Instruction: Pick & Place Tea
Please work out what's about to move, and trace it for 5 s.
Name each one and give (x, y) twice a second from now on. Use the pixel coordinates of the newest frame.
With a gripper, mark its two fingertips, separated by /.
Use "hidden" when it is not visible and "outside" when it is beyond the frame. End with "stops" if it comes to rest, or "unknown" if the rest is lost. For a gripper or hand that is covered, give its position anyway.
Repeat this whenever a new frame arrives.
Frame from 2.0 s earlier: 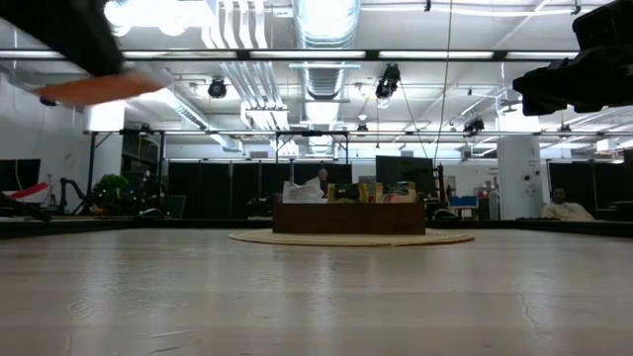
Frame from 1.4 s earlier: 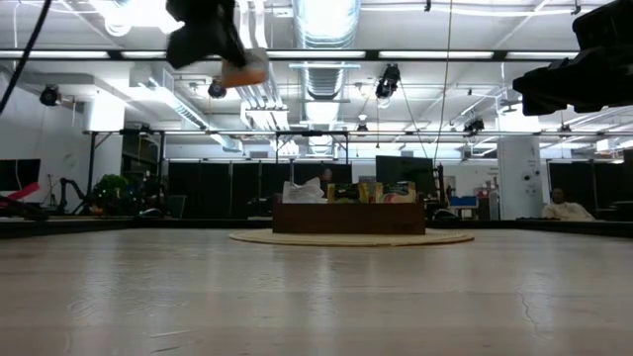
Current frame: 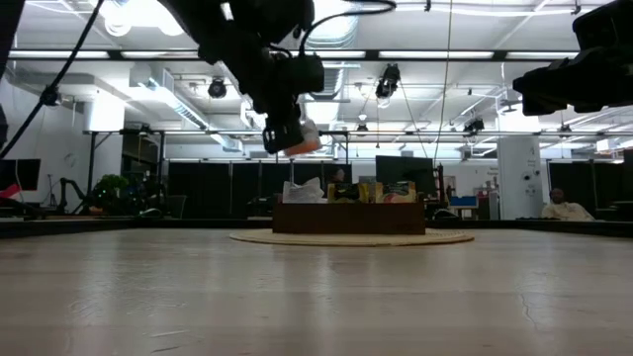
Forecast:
orange and white tea packet: (301, 137) (302, 173) (303, 178) (304, 180) (305, 186) stops
robot's left gripper: (298, 129)/(298, 129) (299, 161)/(299, 161) (301, 167)/(301, 167) (300, 164)/(300, 164) (305, 172)/(305, 172) (300, 167)/(300, 177) (301, 164)/(301, 180) (302, 161)/(302, 179) (301, 159)/(302, 178) stops

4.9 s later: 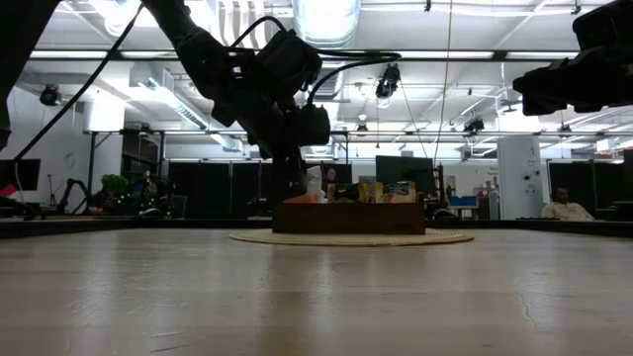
robot's left gripper: (299, 157)/(302, 176) (288, 150)/(292, 169) (298, 155)/(300, 174) (297, 154)/(299, 173) (299, 151)/(300, 171) (303, 154)/(305, 173) (307, 155)/(310, 181) (301, 119)/(306, 154) (283, 49)/(301, 76) (295, 29)/(303, 37) (306, 88)/(306, 88)

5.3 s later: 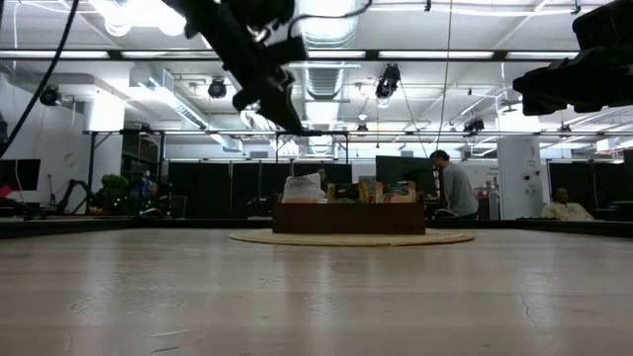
robot's left gripper: (304, 131)/(304, 131) (305, 178)/(305, 178) (305, 193)/(305, 193) (306, 204)/(306, 204) (307, 209)/(307, 209) (309, 202)/(309, 202) (312, 196)/(312, 196) (312, 195)/(312, 196) (305, 156)/(308, 161) (295, 115)/(296, 115) (306, 153)/(306, 153)

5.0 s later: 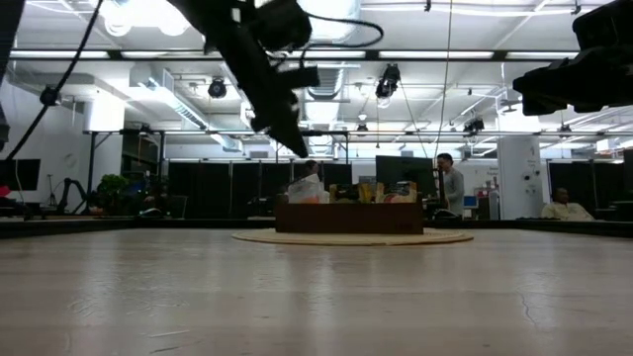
robot's left gripper: (306, 153)/(306, 153) (318, 179)/(318, 179) (322, 190)/(322, 190) (322, 204)/(322, 204) (322, 195)/(322, 195) (326, 170)/(326, 170) (309, 115)/(309, 115) (252, 84)/(252, 84) (205, 91)/(205, 91) (179, 95)/(179, 95) (158, 108)/(158, 108)

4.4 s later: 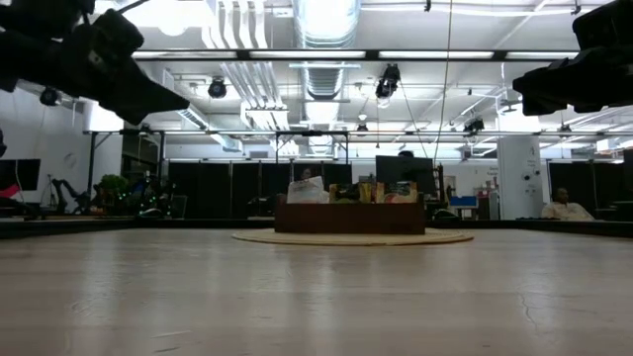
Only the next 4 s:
robot's left gripper: (185, 93)/(185, 93) (160, 112)/(160, 112) (150, 100)/(150, 100) stops

